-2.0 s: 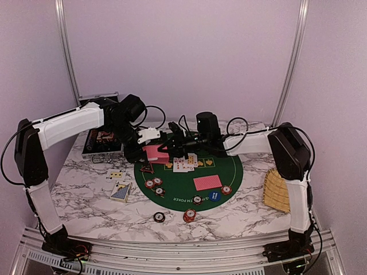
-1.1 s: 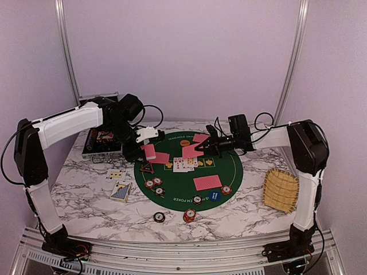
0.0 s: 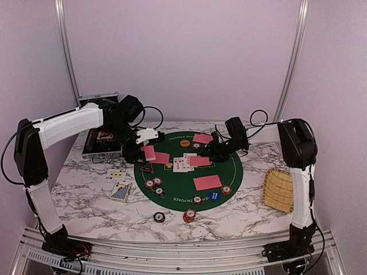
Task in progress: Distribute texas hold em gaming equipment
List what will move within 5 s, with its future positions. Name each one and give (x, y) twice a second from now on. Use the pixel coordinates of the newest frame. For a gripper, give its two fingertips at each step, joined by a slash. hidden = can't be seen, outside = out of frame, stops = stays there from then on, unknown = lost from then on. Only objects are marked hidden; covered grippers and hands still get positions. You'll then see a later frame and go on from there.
robot's right gripper: (202, 155)/(208, 159) (201, 141)/(212, 146) (163, 141)/(171, 150) (155, 147)/(162, 158) (146, 151)/(151, 163) (146, 150)/(150, 161) (155, 150)/(157, 156) (162, 151)/(162, 151) (165, 150)/(165, 150) (186, 143)/(186, 143) (162, 143)/(164, 151)

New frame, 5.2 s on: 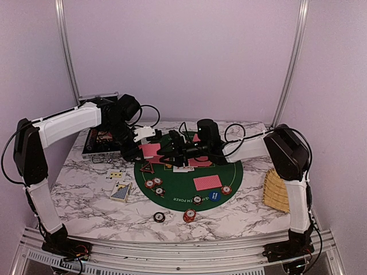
red-backed card deck: (146, 151) (146, 151) (145, 153) (142, 159) (137, 165) (132, 171) (129, 176) (120, 175) (110, 174) (108, 178) (110, 181)
red-backed playing card: (151, 150) (156, 149) (168, 149) (187, 150) (200, 154) (203, 160) stops
robot's left gripper: (141, 150)/(143, 163) (141, 151)/(143, 163) (142, 151)/(144, 164) (136, 157)/(138, 169) (130, 165)/(132, 177) (126, 172)/(129, 184) (123, 176)/(126, 188) (116, 169)/(121, 180) (101, 174)/(110, 184) (102, 178)/(112, 185) (107, 180)/(117, 186)
robot's right gripper: (158, 153)/(161, 160) (157, 152)/(158, 155) (162, 153)/(162, 153) (199, 149)/(199, 149) (205, 153)/(205, 153) (209, 161)/(212, 163) (209, 154)/(220, 158) (209, 152)/(225, 156) (209, 152)/(227, 156) stops

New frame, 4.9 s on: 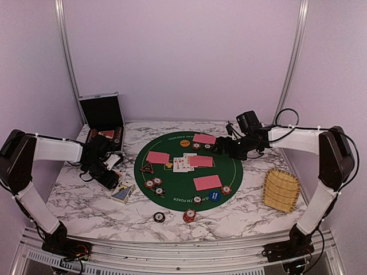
robot's left gripper: (107, 179)/(117, 186) (108, 180)/(118, 187) (108, 179)/(118, 185) (106, 178)/(120, 186) (104, 177)/(118, 185) (97, 149)/(114, 156) (73, 131)/(91, 130) (78, 133)/(95, 133) (81, 135)/(96, 134) (80, 139)/(95, 136) (74, 143)/(90, 140)
robot's right gripper: (211, 152)/(229, 156) (211, 152)/(229, 156) (212, 150)/(229, 155) (212, 150)/(230, 154) (213, 149)/(231, 153) (219, 139)/(238, 143) (260, 130)/(280, 137) (279, 144)/(300, 153) (280, 150)/(300, 157) (285, 150)/(305, 159) (284, 148)/(303, 157)

